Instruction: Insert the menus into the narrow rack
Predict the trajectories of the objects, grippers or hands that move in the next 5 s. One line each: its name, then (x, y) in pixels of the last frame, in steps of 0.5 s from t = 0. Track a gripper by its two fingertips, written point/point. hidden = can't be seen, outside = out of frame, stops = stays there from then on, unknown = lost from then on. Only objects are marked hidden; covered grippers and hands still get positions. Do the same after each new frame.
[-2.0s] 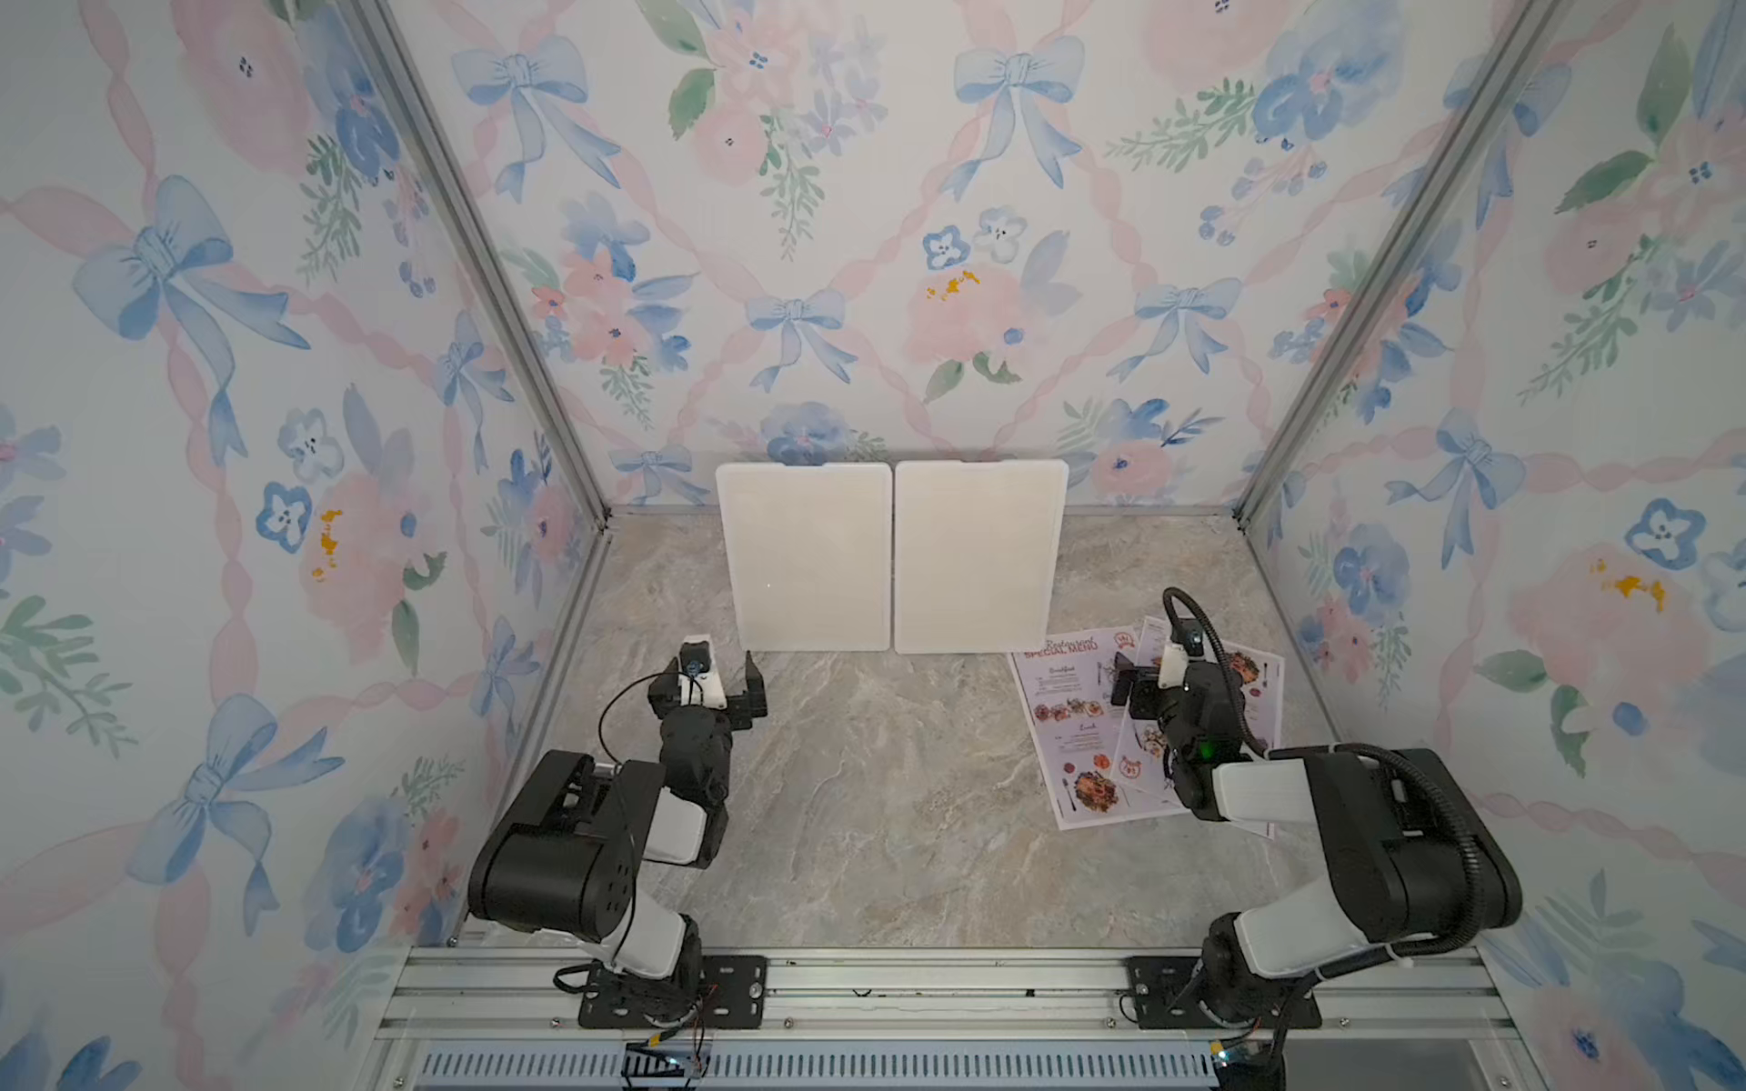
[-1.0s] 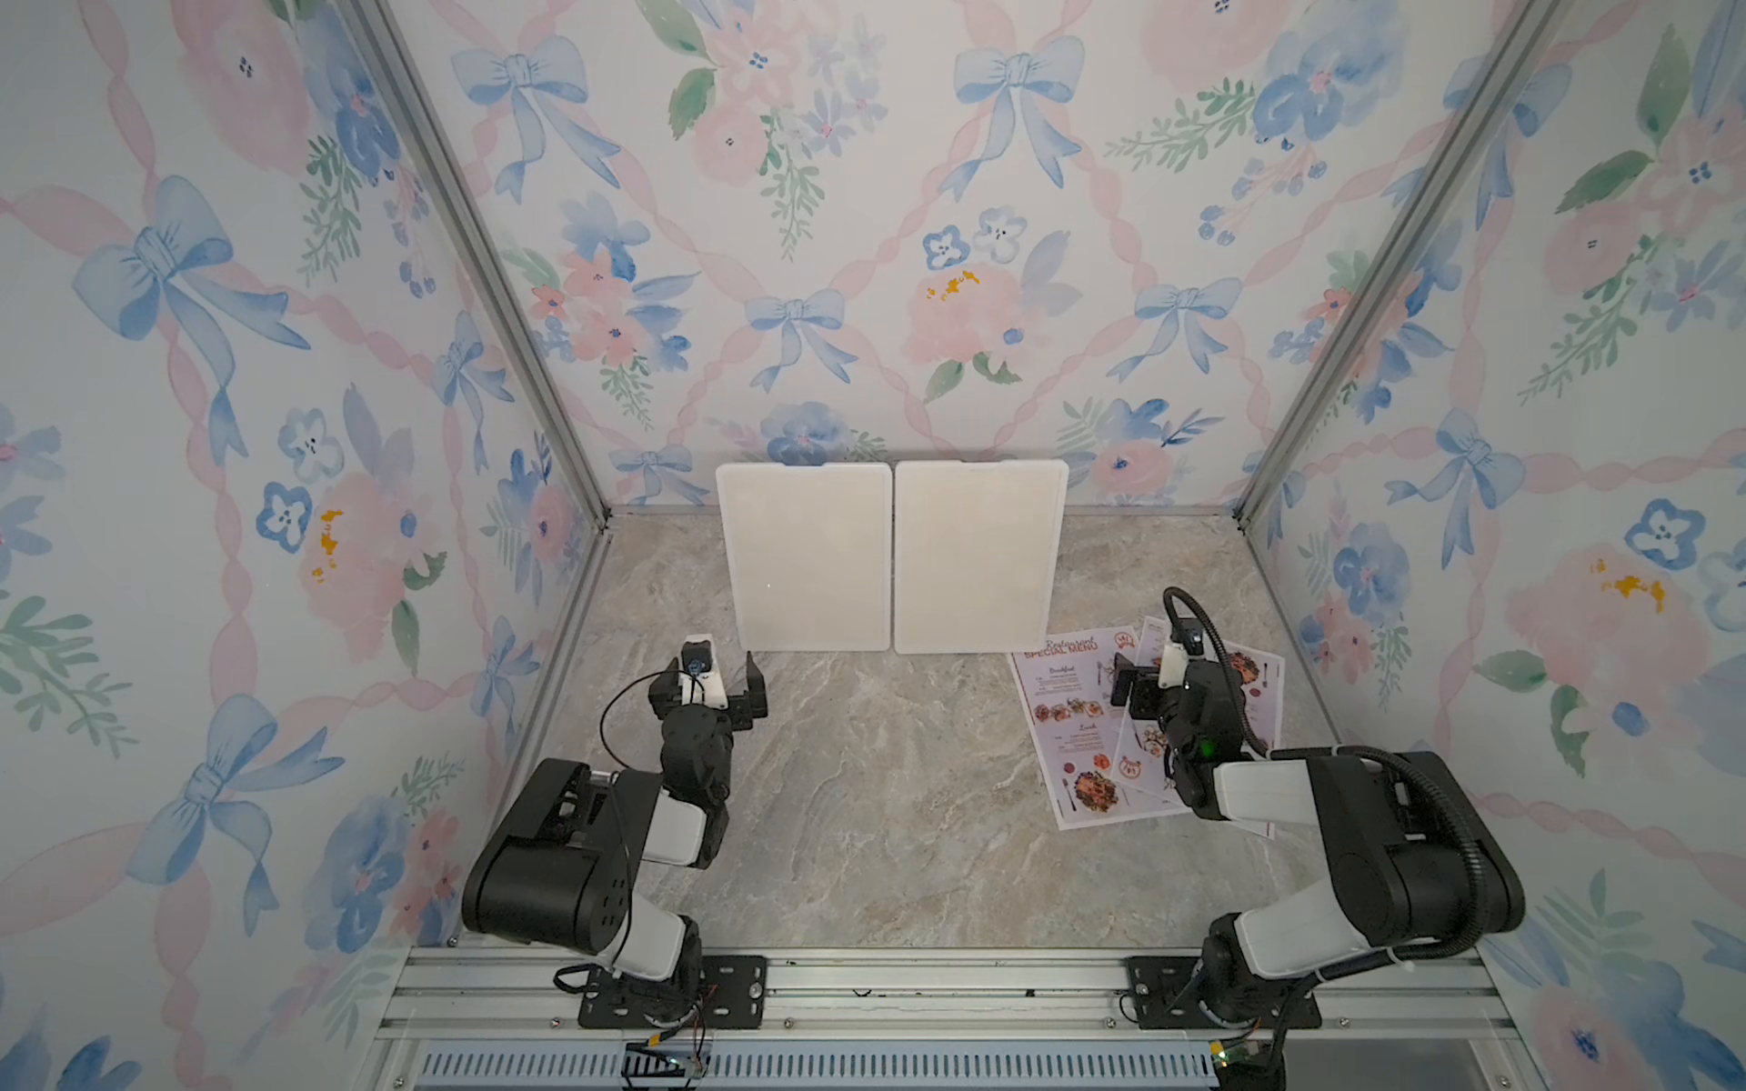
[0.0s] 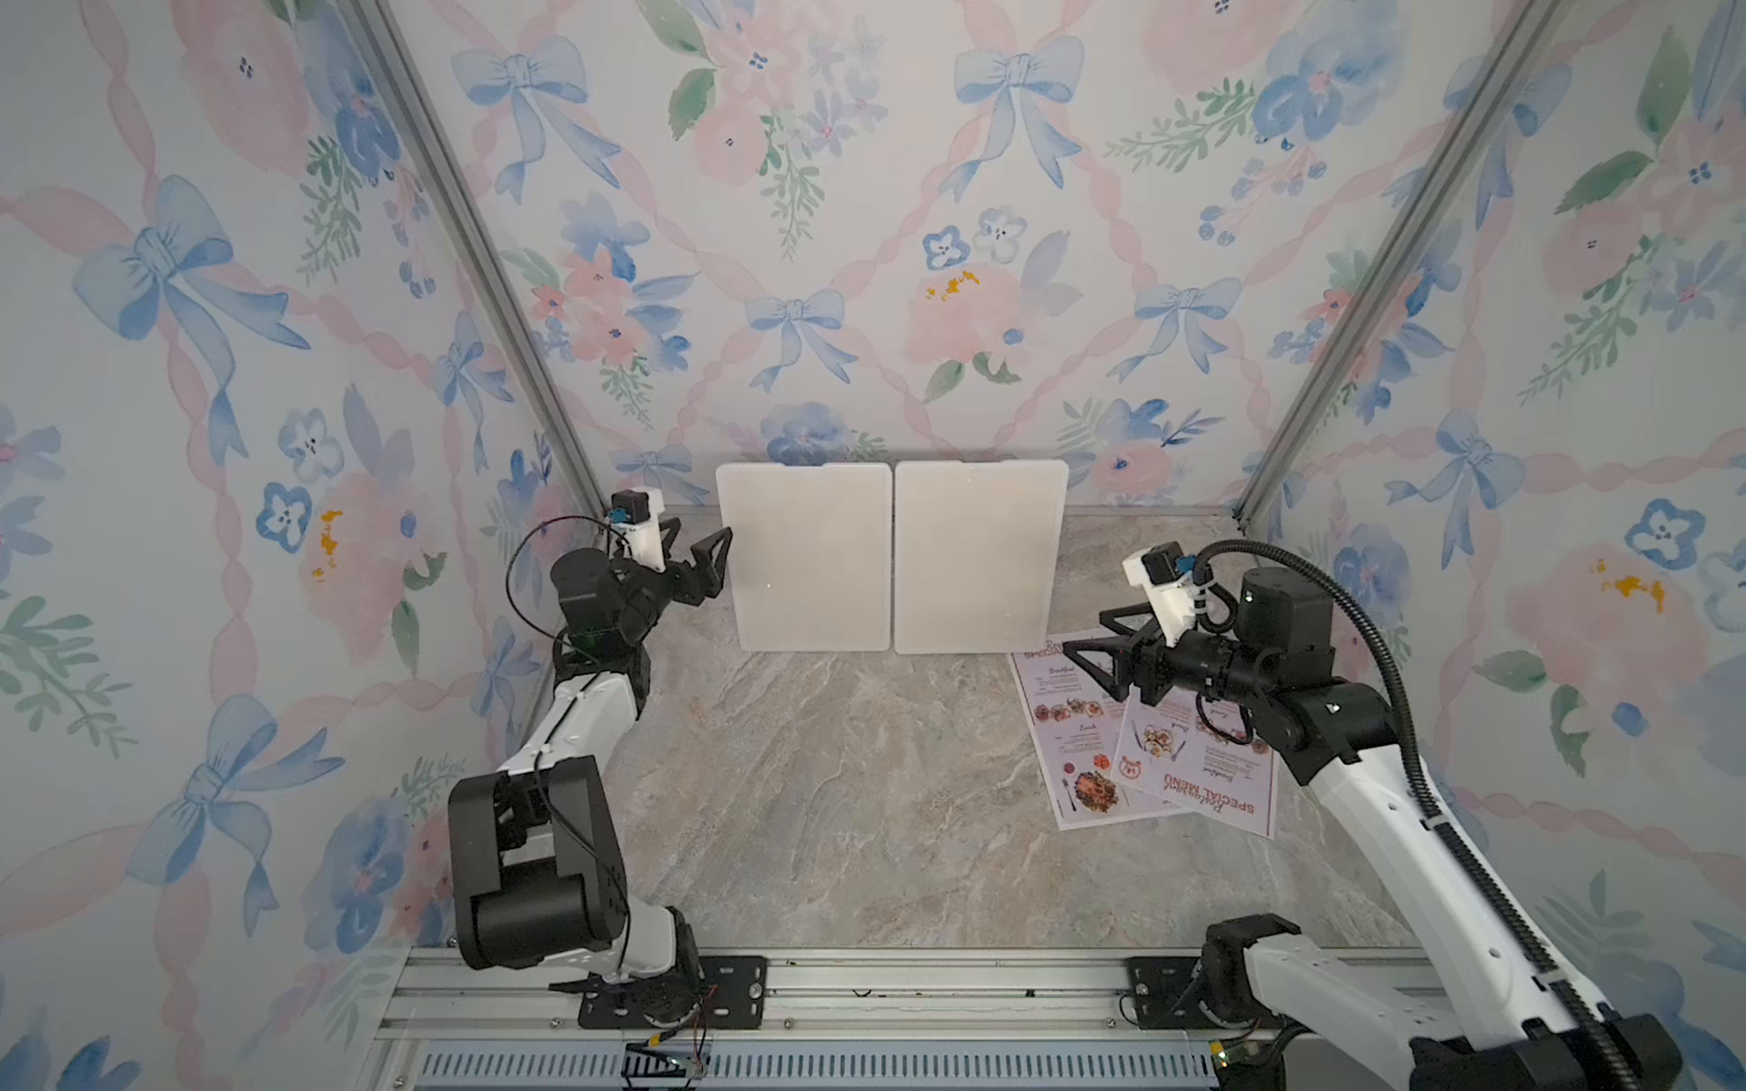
white narrow rack: (810, 556) (810, 556) (810, 556) (812, 558) (818, 565) (810, 562) (816, 609) (882, 665) stops
robot's left gripper: (681, 523)/(730, 533) (704, 532)/(747, 545) (728, 521)/(760, 539) (736, 534)/(756, 546) (742, 538)/(757, 549) (742, 564)/(747, 568) (744, 608)/(749, 612) (811, 654)/(815, 660) (809, 636)/(827, 662) (788, 617)/(806, 635) (760, 597)/(796, 624)
robot's right gripper: (1066, 644)/(1099, 615) (1039, 659)/(1067, 628) (1028, 671)/(1051, 634) (1024, 671)/(1046, 635) (1022, 664)/(1043, 631) (1024, 663)/(1045, 631) (1023, 655)/(1044, 623) (1051, 642)/(1076, 614) (1085, 631)/(1124, 616) (1086, 635)/(1126, 621) (1094, 635)/(1138, 627)

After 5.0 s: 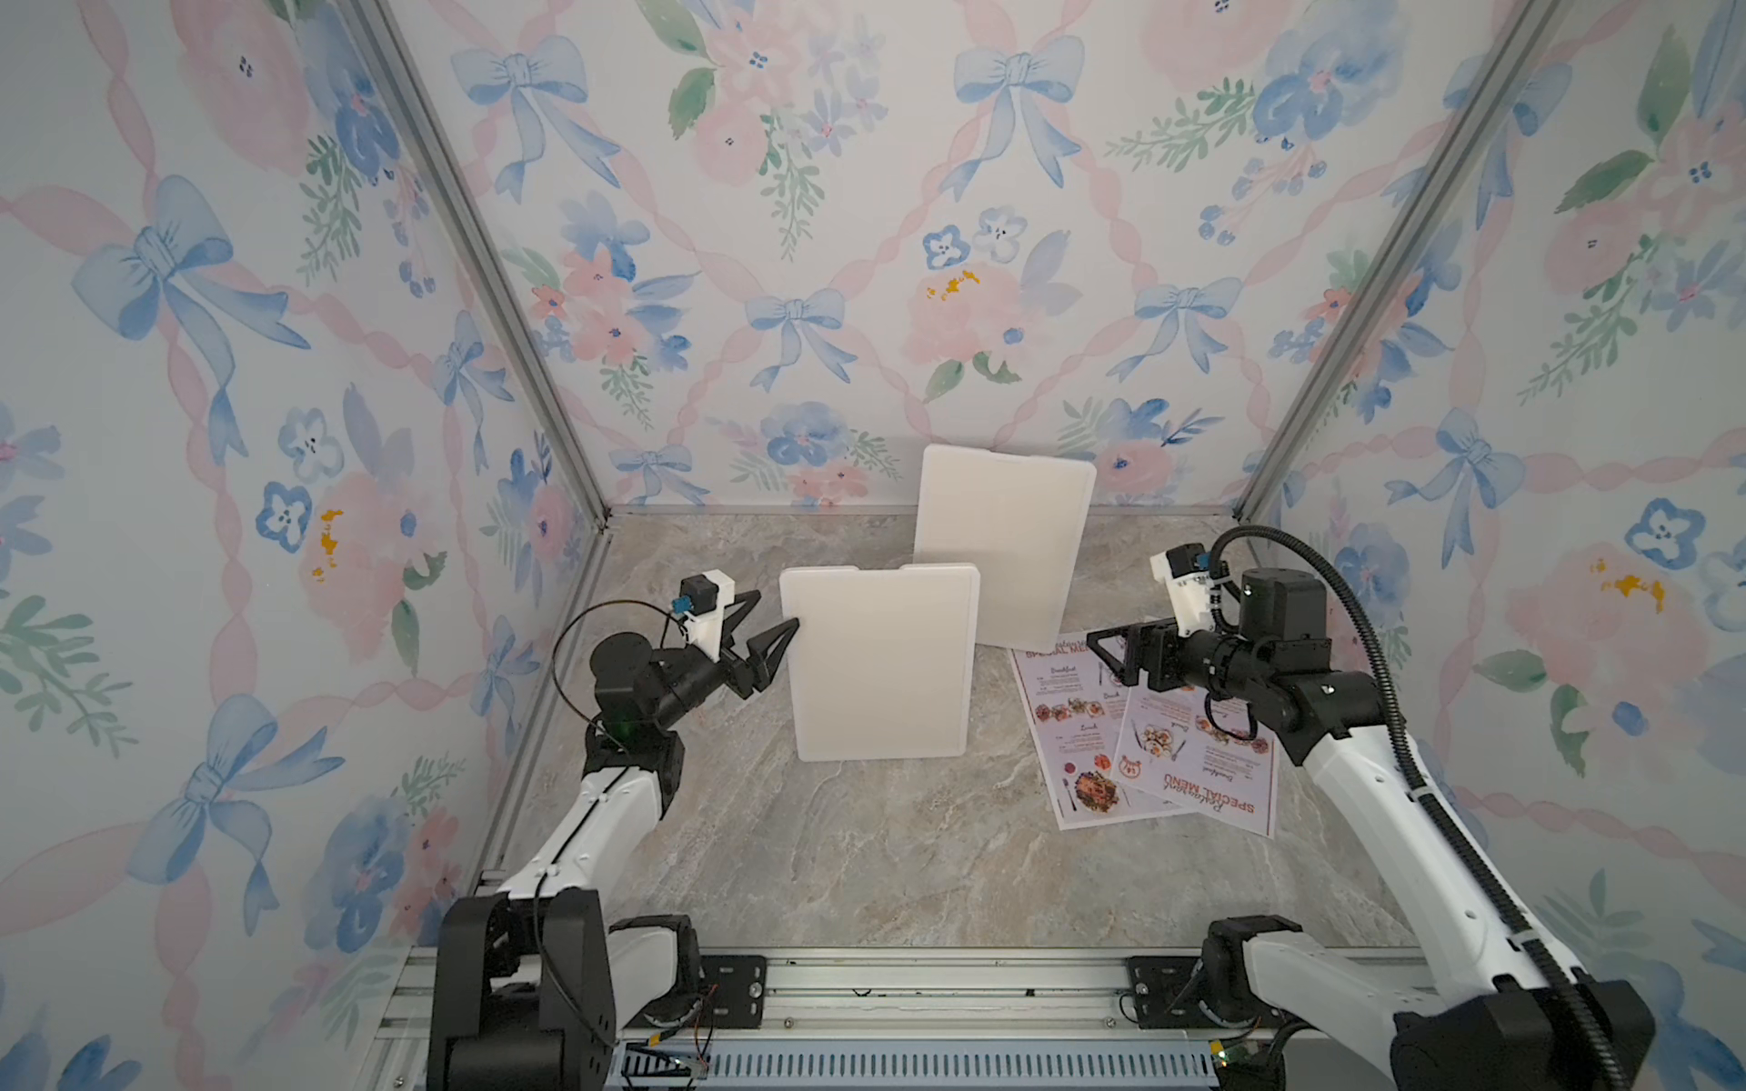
pink restaurant menu: (1200, 726) (1200, 726) (1200, 726) (1200, 726) (1187, 731) (1189, 731) (1191, 731) (1189, 728) (1182, 721) (1180, 711) (1217, 677)
robot's left gripper: (760, 597)/(797, 624) (882, 650)/(924, 682) (1054, 681)/(1097, 712) (1086, 694)/(1134, 719) (1066, 704)/(1115, 726) (1106, 713)/(1173, 742) (1111, 711)/(1169, 727) stops
robot's right gripper: (1094, 635)/(1138, 627) (1201, 674)/(1238, 697) (1178, 727)/(1178, 727) (1141, 730)/(1141, 730) (1107, 732)/(1107, 732) (1259, 688)/(1305, 740) (1257, 717)/(1287, 757) (1228, 710)/(1260, 742) (1211, 706)/(1234, 730) (1201, 691)/(1217, 709) (1231, 664)/(1241, 671)

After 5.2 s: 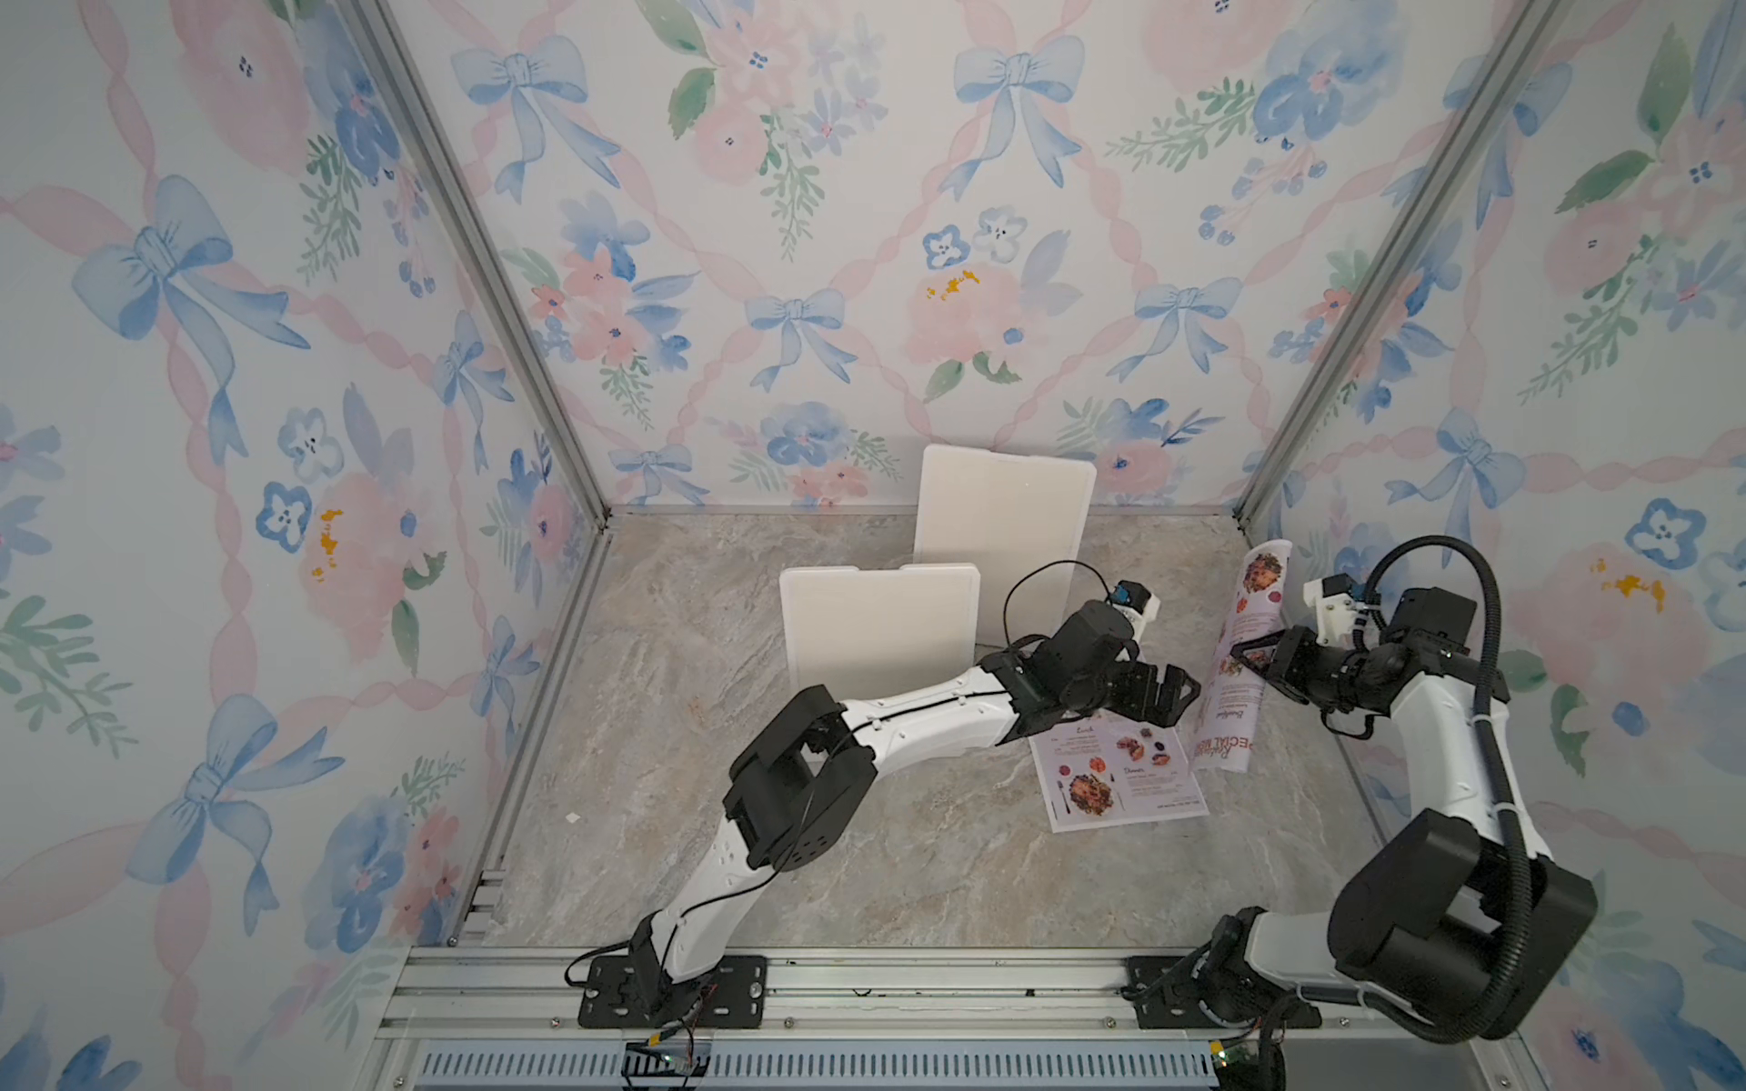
pink restaurant menu: (1241, 657) (1195, 565) (1099, 477) (1060, 451) (1043, 448) (1025, 441) (1013, 403) stops
robot's left gripper: (1134, 668)/(1198, 690) (1062, 560)/(1128, 594) (982, 486)/(1022, 546) (962, 460)/(987, 526) (977, 453)/(989, 516) (962, 452)/(967, 477) (931, 423)/(932, 424) (926, 406)/(927, 408) (912, 395)/(913, 397) (905, 386)/(906, 388) (919, 398)/(920, 400)
robot's right gripper: (1237, 650)/(1246, 656) (1188, 566)/(1198, 567) (1109, 498)/(1110, 491) (1099, 481)/(1096, 473) (1094, 481)/(1092, 472) (1084, 477)/(1084, 468) (1084, 526)/(1107, 475) (1066, 511)/(1079, 485) (1077, 478)/(1079, 475) (1065, 478)/(1065, 478) (1072, 500)/(1115, 455)

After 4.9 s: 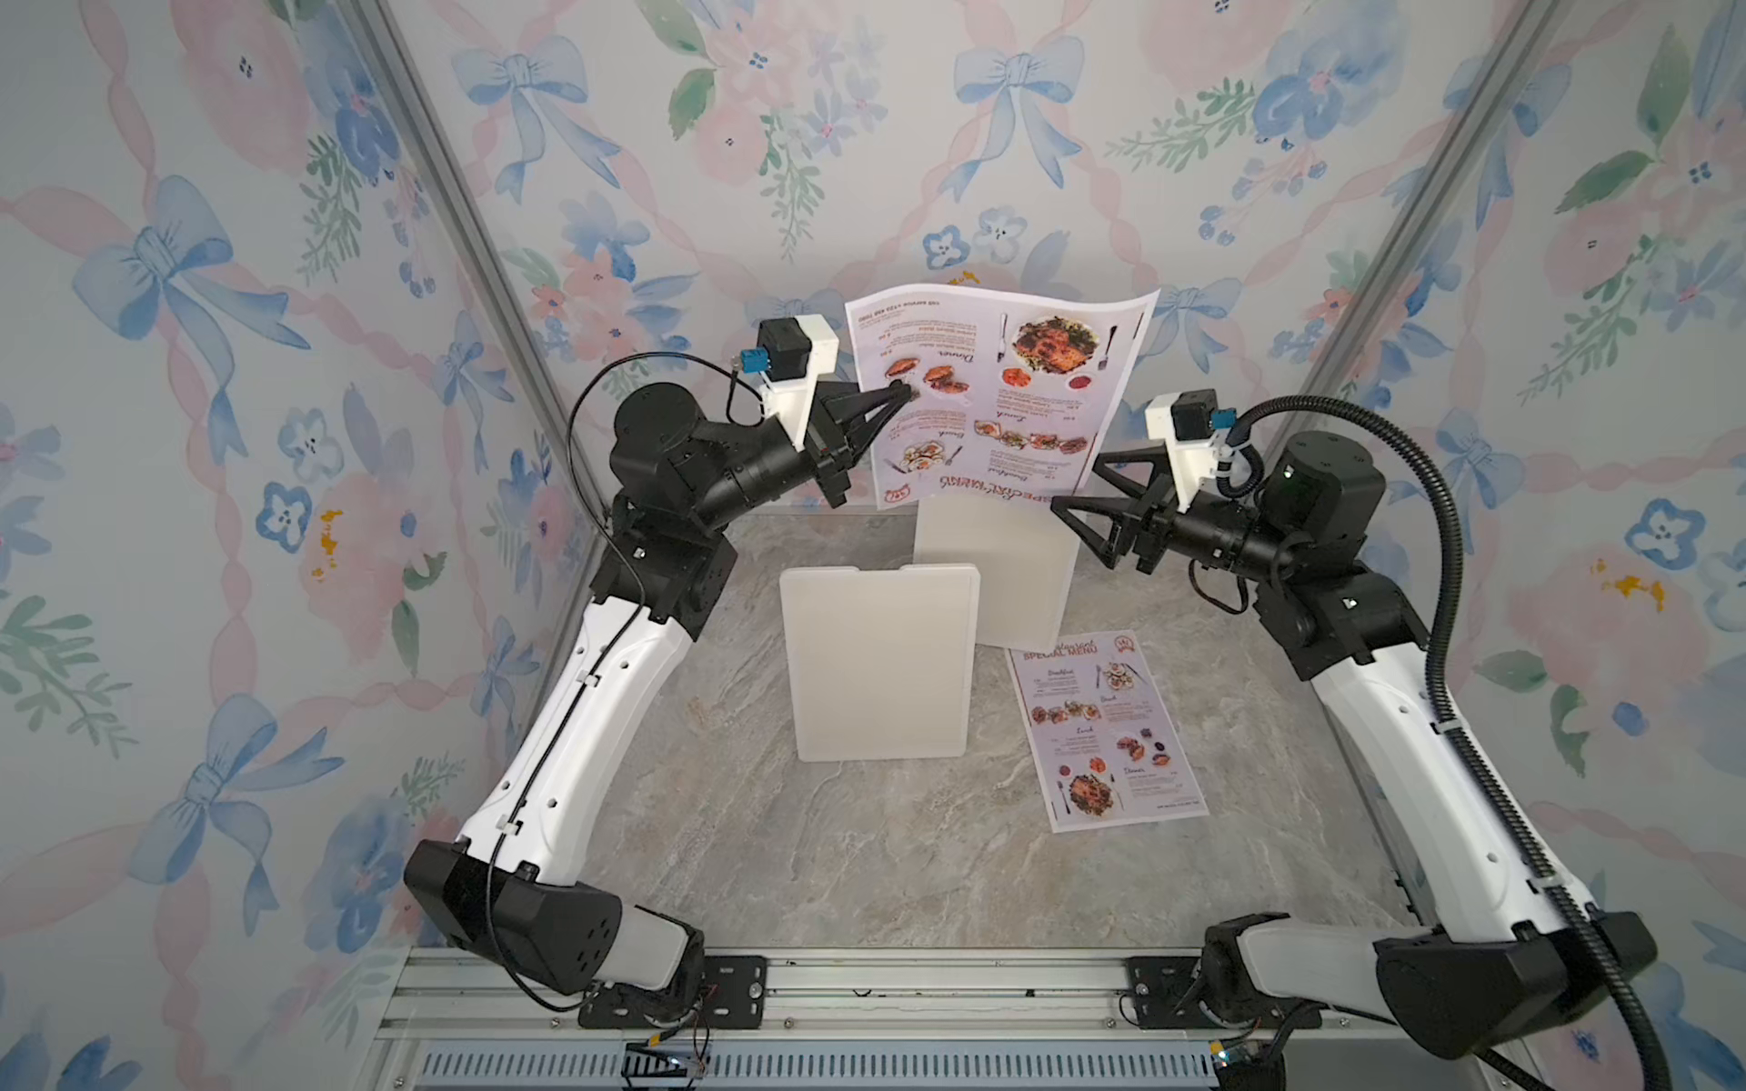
pink restaurant menu: (993, 393) (1056, 448) (1092, 483) (1098, 506) (1106, 500) (1122, 388) (1219, 259) (1204, 303) (1182, 316) (1139, 334) (1055, 369)
robot's left gripper: (907, 389)/(908, 390) (989, 441)/(991, 442) (1029, 467)/(1030, 469) (1037, 474)/(1037, 476) (1033, 460)/(1041, 480) (887, 344)/(949, 395) (965, 359)/(1003, 386) (1044, 368)/(1048, 385) (1051, 337)/(1040, 364) (1009, 308)/(1003, 316) (979, 323)/(979, 324)
robot's right gripper: (1056, 502)/(1091, 461) (1140, 504)/(1206, 431) (1148, 474)/(1187, 425) (1131, 462)/(1151, 436) (1110, 469)/(1111, 468) (1200, 383)/(1201, 383) (1277, 290)/(1277, 290) (1249, 287)/(1250, 287) (1229, 288)/(1229, 288) (1195, 340)/(1195, 340) (1173, 416)/(1212, 393)

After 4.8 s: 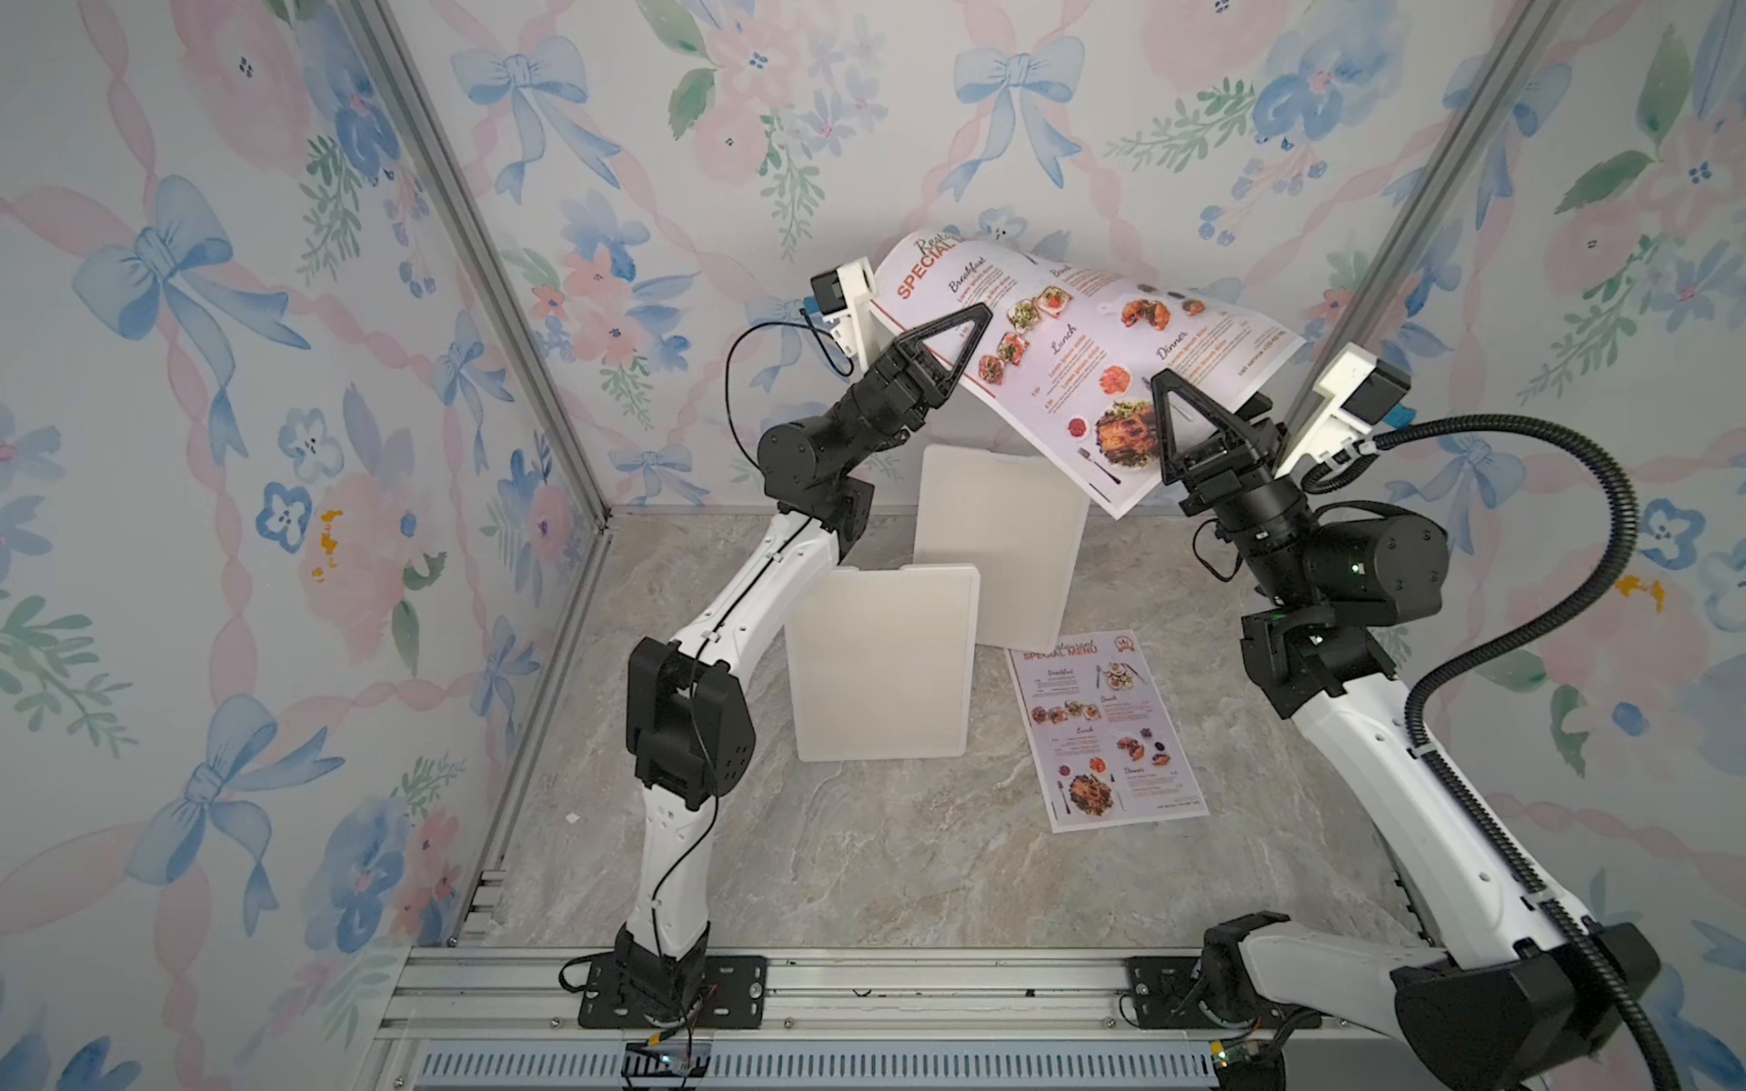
pink restaurant menu: (1080, 352) (1004, 404) (975, 413) (952, 431) (1006, 469) (1018, 455) (1047, 439) (1038, 421) (1022, 408) stops
robot's left gripper: (987, 310)/(987, 310) (981, 384)/(981, 386) (922, 425)/(922, 427) (939, 409)/(940, 410) (1003, 476)/(1004, 478) (993, 468)/(994, 470) (984, 444)/(984, 447) (974, 401)/(976, 403) (950, 392)/(951, 394) (918, 371)/(937, 397) (918, 396)/(920, 399)
robot's right gripper: (1169, 383)/(1188, 362) (1148, 490)/(1206, 452) (1083, 506)/(1120, 450) (1088, 493)/(1125, 437) (1080, 509)/(1109, 445) (1084, 472)/(1111, 413) (1058, 473)/(1066, 427) (1070, 459)/(1075, 441) (1055, 466)/(1055, 466) (1060, 469)/(1060, 469) (1064, 479)/(1065, 479)

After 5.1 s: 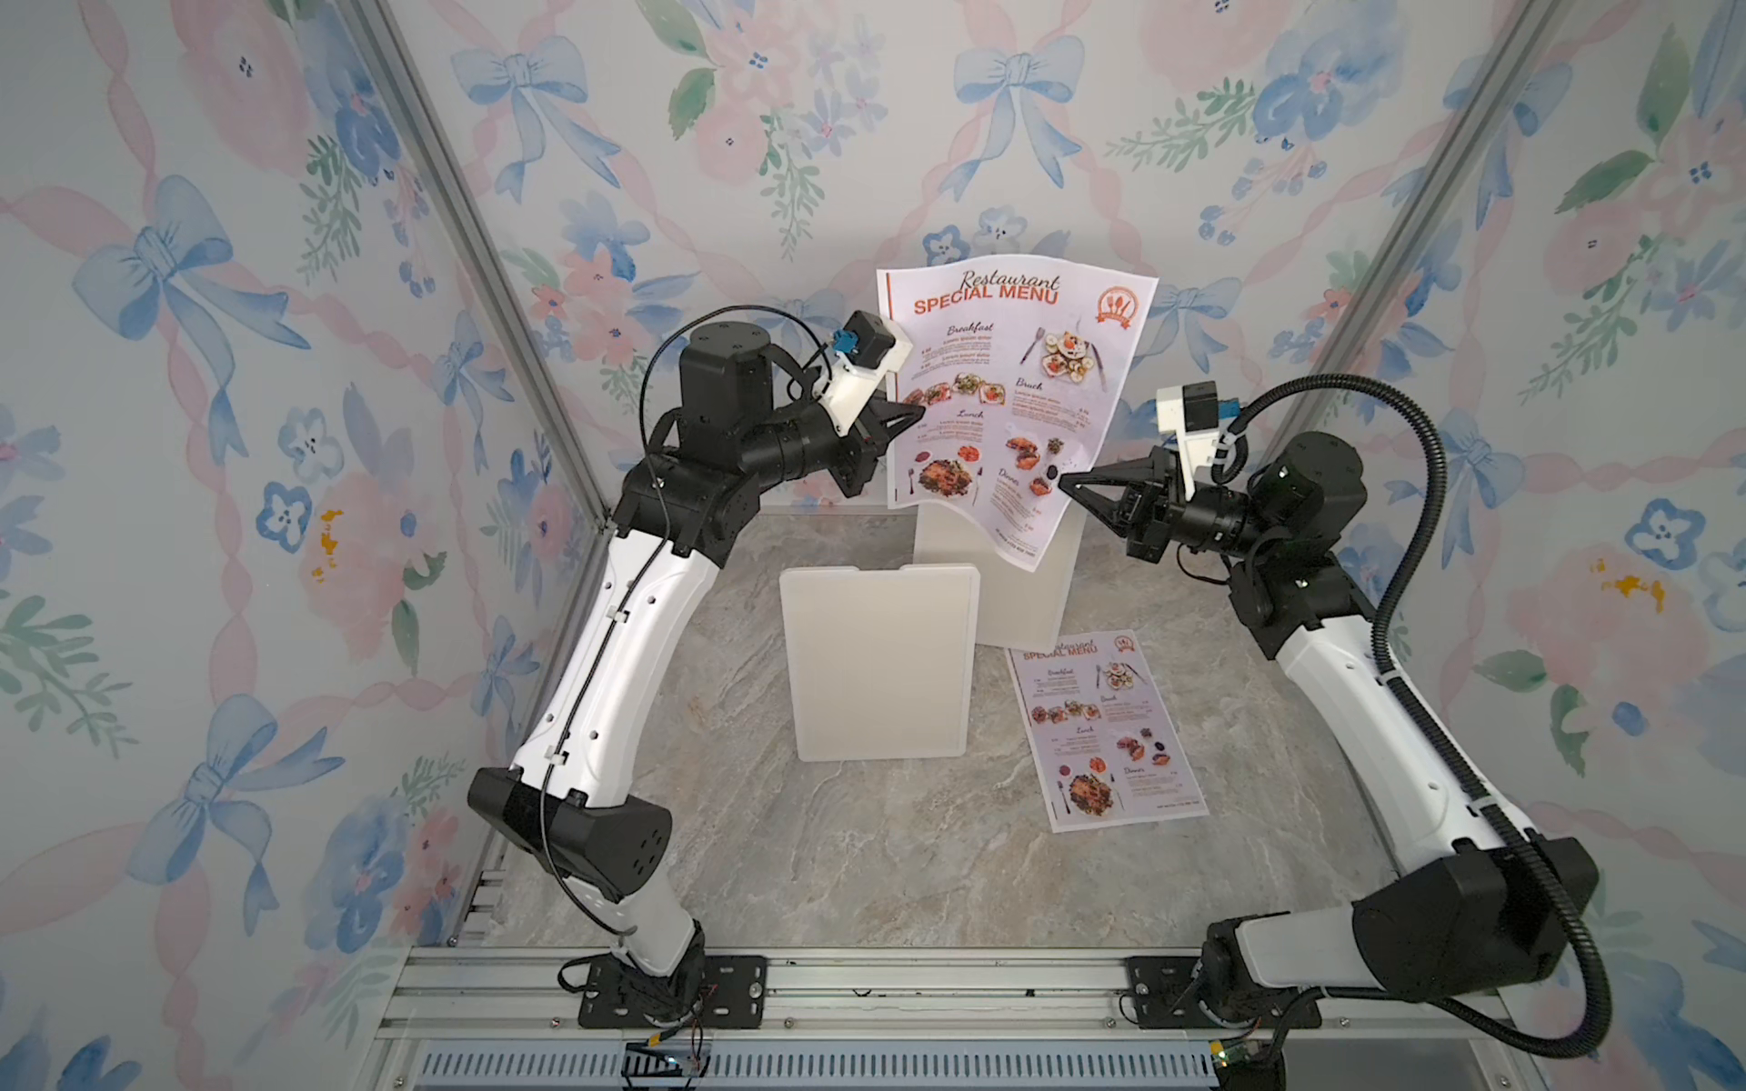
pink restaurant menu: (1012, 398) (1017, 406) (1012, 403) (997, 412) (987, 412) (981, 420) (980, 425) (982, 428) (982, 424) (984, 435) (987, 453)
robot's left gripper: (919, 409)/(921, 411) (919, 408)/(921, 409) (908, 418)/(909, 419) (899, 427)/(900, 429) (891, 434)/(892, 436) (891, 441)/(892, 443) (883, 439)/(884, 441) (884, 443)/(885, 445) (887, 447)/(888, 448) (876, 427)/(892, 454) (874, 426)/(883, 438)
robot's right gripper: (1064, 481)/(1064, 481) (1069, 493)/(1069, 493) (1069, 493)/(1072, 488) (1067, 488)/(1072, 481) (1055, 489)/(1064, 475) (1056, 493)/(1056, 492) (1046, 514)/(1046, 514) (1037, 519)/(1045, 506) (1040, 498)/(1046, 487) (1036, 492)/(1036, 492) (1032, 500)/(1032, 500)

